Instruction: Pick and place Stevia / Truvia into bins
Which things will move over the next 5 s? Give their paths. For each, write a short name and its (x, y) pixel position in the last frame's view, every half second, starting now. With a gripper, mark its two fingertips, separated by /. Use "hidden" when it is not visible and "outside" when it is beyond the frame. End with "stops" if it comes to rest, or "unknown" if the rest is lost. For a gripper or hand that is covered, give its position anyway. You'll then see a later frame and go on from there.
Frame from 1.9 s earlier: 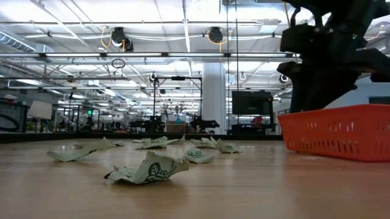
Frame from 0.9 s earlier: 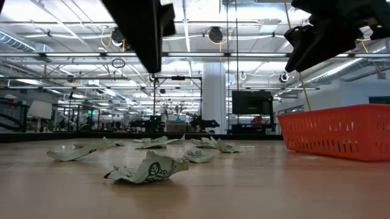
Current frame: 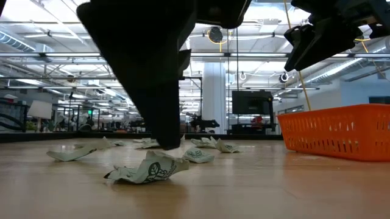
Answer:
green sweetener packet: (148, 169) (145, 169) (141, 168) (138, 167) (226, 105) (291, 72) (309, 78) hidden hidden hidden hidden
robot's left gripper: (169, 139)/(168, 136) (146, 145)/(143, 144) (124, 175)/(120, 177) (147, 174)/(146, 175) (231, 111)/(231, 111) (318, 47)/(320, 46) (320, 67)/(324, 64) (286, 65)/(293, 58) (202, 12)/(204, 6) outside outside
robot's right gripper: (295, 69)/(287, 69) (296, 69)/(287, 70) (295, 69)/(287, 70) (292, 65)/(285, 66) (307, 85)/(297, 86) (319, 58)/(311, 60) (317, 55)/(309, 56) (314, 53)/(306, 56) (307, 48)/(295, 52) (247, 105)/(238, 104) (228, 152)/(220, 146)

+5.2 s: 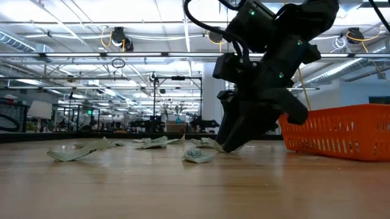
green sweetener packet: (228, 147) (233, 138) (318, 85) hidden hidden hidden hidden hidden hidden hidden hidden
green sweetener packet: (76, 153) (76, 153) (76, 153) (76, 153) (76, 153) (76, 153) (78, 153) (80, 153) (82, 153) (127, 118) (183, 73)
robot's left gripper: outside (178, 9)/(179, 4) (179, 10)/(179, 5) (179, 10)/(179, 5) (177, 9)/(178, 2) (116, 31)/(112, 16) (114, 98)/(112, 90) (118, 116)/(117, 109) (106, 157)/(104, 155) (100, 162)/(100, 162) (194, 79)/(194, 79)
robot's right gripper: (229, 152)/(221, 147) (232, 139)/(231, 139) (312, 87)/(311, 87) (361, 114)/(353, 116) (336, 96)/(322, 100) (298, 68)/(286, 71) (289, 56)/(277, 59) (289, 56)/(277, 58) (290, 57)/(278, 59) (290, 57)/(278, 59) (265, 41)/(259, 48)

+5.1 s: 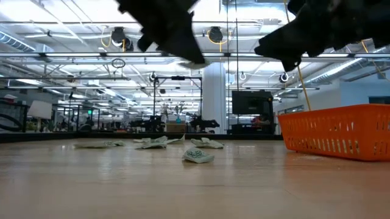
green sweetener packet: (194, 64) (231, 63) (253, 64) (254, 64) (267, 68) (306, 80) (358, 92) hidden hidden hidden hidden
robot's left gripper: (206, 60)/(206, 60) (240, 52)/(241, 52) (262, 48)/(263, 48) (263, 50)/(264, 49) (260, 51)/(267, 50) (224, 24)/(233, 19) (219, 32)/(229, 27) (215, 49)/(223, 44) (215, 123)/(222, 119) (192, 146)/(197, 147) (189, 147)/(193, 148)
robot's right gripper: (260, 44)/(256, 51) (259, 43)/(257, 51) (257, 61)/(257, 67) (257, 62)/(257, 62) (259, 65)/(259, 65) (325, 77)/(325, 77) (370, 94)/(362, 97) (362, 37)/(347, 46) (334, 48)/(322, 54) stops

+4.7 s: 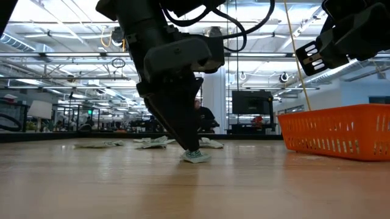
green sweetener packet: (196, 156) (188, 155) (228, 86) (253, 47) (255, 55) (257, 63) (262, 66) (301, 69) (358, 74) hidden hidden
robot's left gripper: (189, 147)/(195, 148) (192, 147)/(192, 147) (225, 84)/(226, 83) (249, 56)/(249, 56) (251, 55)/(252, 55) (252, 55)/(253, 55) (258, 57)/(260, 56) (244, 58)/(252, 58) (236, 59)/(244, 59) (234, 63)/(242, 63) (219, 68)/(226, 68)
robot's right gripper: (334, 48)/(322, 54) (334, 48)/(322, 54) (292, 65)/(287, 69) (276, 51)/(275, 57) (269, 55)/(269, 61) (258, 70)/(259, 75) (257, 71)/(257, 71) (274, 76)/(274, 76) (366, 81)/(365, 82) (360, 98)/(352, 102) (282, 56)/(278, 59)

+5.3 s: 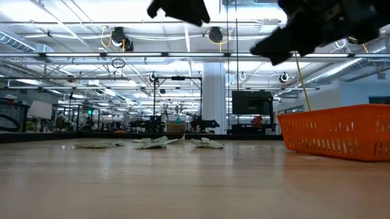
green sweetener packet: (207, 144) (207, 144) (206, 144) (239, 122) (322, 85) (374, 102) hidden hidden hidden hidden hidden
green sweetener packet: (210, 142) (210, 142) (210, 142) (210, 142) (210, 142) (210, 142) (210, 142) (210, 142) (210, 142) (221, 132) (249, 106)
robot's left gripper: (202, 25)/(209, 22) (195, 3)/outside (191, 10)/(197, 7) (190, 11)/(196, 8) (189, 14)/(194, 10) (188, 14)/(194, 11) (188, 15)/(194, 12) (189, 15)/(194, 12) (188, 19)/(193, 16) (187, 21)/(192, 19) (187, 22)/(192, 19)
robot's right gripper: (257, 48)/(253, 52) (205, 111)/(204, 110) (209, 150)/(209, 147) (210, 132)/(210, 132) (327, 82)/(326, 83) (382, 106)/(371, 109) (311, 74)/(298, 78) (243, 82)/(240, 84) (212, 134)/(212, 132) (213, 146)/(213, 144) (216, 125)/(216, 125)

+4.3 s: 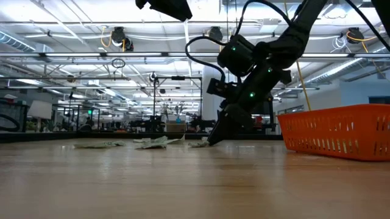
green sweetener packet: (210, 142) (238, 116) (266, 90) (359, 101) hidden hidden hidden hidden hidden hidden hidden
green sweetener packet: (198, 145) (198, 145) (198, 145) (198, 145) (198, 145) (198, 145) (198, 145) (198, 145) (198, 145) (222, 121) (245, 97)
robot's right gripper: (212, 147)/(212, 144) (213, 144)/(213, 144) (262, 90)/(261, 90) (363, 100)/(362, 100) outside/(378, 100) (290, 72)/(283, 74) (230, 73)/(224, 73) (206, 135)/(205, 131) (199, 146)/(199, 143) (197, 145)/(197, 144) (237, 99)/(235, 99)

